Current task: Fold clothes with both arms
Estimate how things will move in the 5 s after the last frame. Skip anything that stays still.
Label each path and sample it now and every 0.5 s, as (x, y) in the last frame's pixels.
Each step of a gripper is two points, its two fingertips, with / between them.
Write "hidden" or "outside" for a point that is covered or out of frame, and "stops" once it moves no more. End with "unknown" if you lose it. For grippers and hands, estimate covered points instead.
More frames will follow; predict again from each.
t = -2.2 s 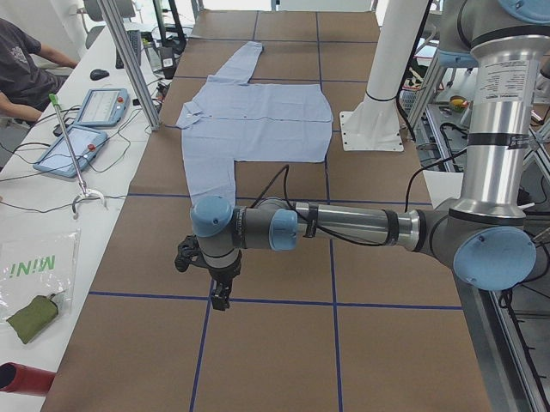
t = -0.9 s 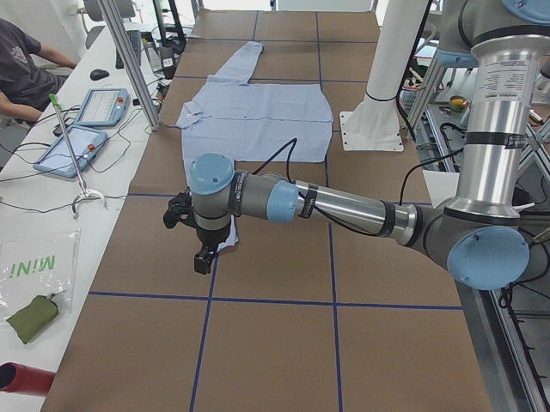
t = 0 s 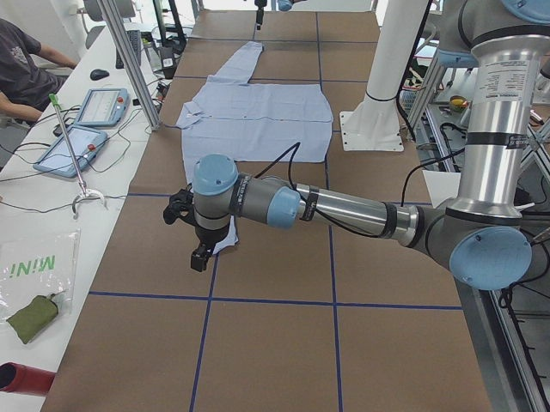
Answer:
robot's left gripper: (203, 267)/(219, 240) (202, 266)/(219, 239) (201, 264)/(218, 237) (201, 262)/(217, 235) (200, 260)/(217, 234) (199, 259)/(217, 233) stops
robot's right gripper: (260, 31)/(261, 26) (259, 40)/(261, 34) (262, 45)/(263, 39) (263, 46)/(264, 42) (262, 46)/(263, 42) (262, 46)/(262, 41) (262, 47)/(263, 43) (263, 48)/(264, 44) (263, 48)/(263, 45) (262, 46)/(262, 44) (258, 41)/(258, 41)

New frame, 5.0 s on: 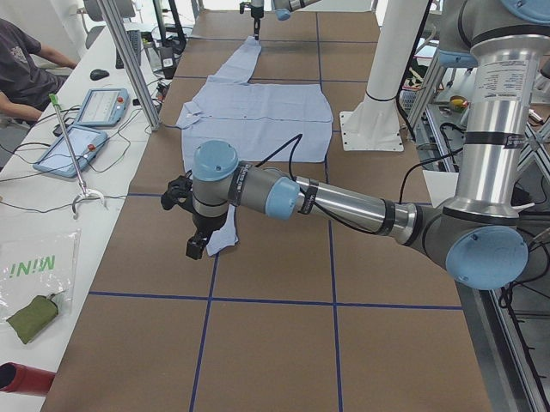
robot's left gripper: (198, 256)/(216, 230) (198, 256)/(216, 230) (199, 258)/(216, 232) (199, 261)/(216, 235) (200, 265)/(217, 238) (200, 264)/(216, 238) (198, 262)/(214, 236) (202, 250)/(212, 224) (217, 249)/(219, 223) (224, 243)/(222, 222) (224, 250)/(222, 232)
robot's right gripper: (258, 40)/(258, 40) (247, 36)/(247, 36) (231, 41)/(231, 41) (219, 56)/(219, 56) (218, 82)/(218, 82) (223, 116)/(223, 114) (228, 127)/(225, 117) (232, 104)/(230, 94) (242, 68)/(241, 58) (248, 53)/(246, 43) (250, 53)/(248, 43)

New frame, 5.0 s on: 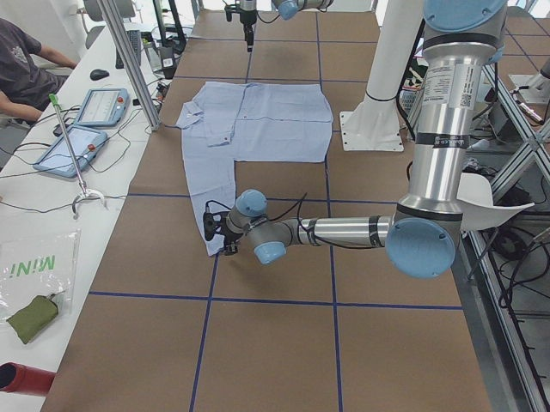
light blue shirt: (246, 136) (246, 136) (246, 136) (246, 136) (246, 136) (248, 132) (251, 128) (253, 124) stops
robot's left gripper: (224, 250)/(222, 233) (224, 251)/(222, 237) (224, 250)/(222, 240) (223, 245)/(223, 243) (225, 233)/(225, 233) (216, 182)/(216, 182) (207, 125)/(207, 124) (206, 78)/(206, 78) (215, 68)/(215, 68) (220, 69)/(220, 69) (224, 70)/(224, 69)
robot's right gripper: (250, 53)/(248, 43) (250, 52)/(248, 43) (251, 52)/(248, 42) (251, 52)/(248, 42) (253, 50)/(250, 41) (259, 46)/(256, 36) (267, 38)/(264, 28) (270, 33)/(267, 25) stops

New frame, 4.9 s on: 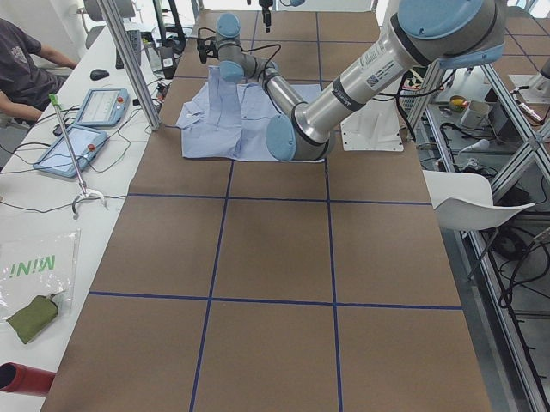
robot's left gripper: (223, 69)/(223, 69) (225, 72)/(225, 72) (227, 72)/(227, 72) (231, 70)/(231, 70) (233, 73)/(233, 73) (246, 73)/(246, 73) (252, 78)/(251, 64) (247, 83)/(246, 63) (251, 106)/(250, 86) (262, 118)/(262, 98) (264, 120)/(263, 101)
robot's right gripper: (269, 33)/(266, 25) (268, 33)/(266, 25) (268, 34)/(266, 25) (268, 34)/(266, 26) (268, 34)/(265, 26) (266, 34)/(264, 25) (266, 34)/(263, 25) (264, 35)/(262, 27) (265, 46)/(266, 40) (285, 64)/(286, 57) (306, 82)/(307, 73)

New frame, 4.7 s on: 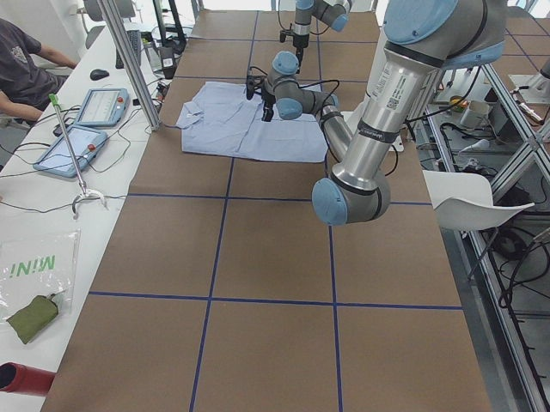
robot's left gripper: (263, 120)/(263, 100) (264, 120)/(264, 101) (265, 120)/(265, 101) (265, 120)/(265, 101) (264, 120)/(264, 100) (264, 120)/(264, 101) (264, 122)/(264, 103) (266, 126)/(265, 108) (290, 143)/(288, 126) (315, 152)/(310, 137) (318, 160)/(313, 146)
robot's right gripper: (297, 74)/(298, 66) (309, 86)/(310, 77) (313, 88)/(314, 79) (315, 89)/(316, 81) (316, 89)/(316, 83) (316, 89)/(316, 85) (316, 87)/(316, 87) (316, 85)/(316, 85) (311, 80)/(311, 80) stops

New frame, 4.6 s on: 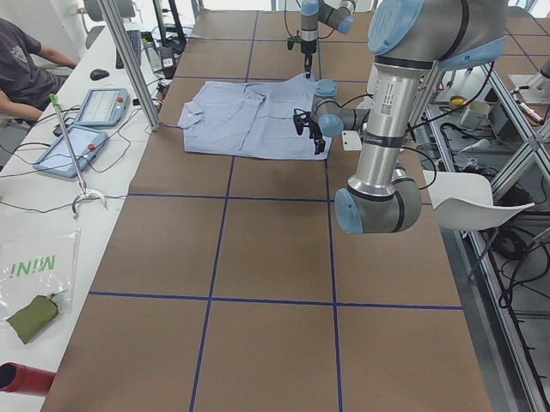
robot's left gripper: (316, 154)/(312, 139) (318, 160)/(313, 147) (318, 162)/(314, 151) (317, 161)/(314, 153) (317, 162)/(314, 154) (317, 160)/(315, 156) (316, 157)/(316, 157) (316, 155)/(316, 155) (319, 146)/(319, 146) (320, 143)/(320, 143) (315, 140)/(315, 140)
robot's right gripper: (308, 79)/(308, 79) (308, 78)/(308, 78) (307, 77)/(307, 77) (306, 76)/(306, 76) (305, 76)/(305, 76) (305, 76)/(305, 76) (305, 75)/(305, 75) (304, 74)/(304, 74) (303, 67)/(303, 67) (302, 56)/(302, 56) (302, 56)/(302, 56)

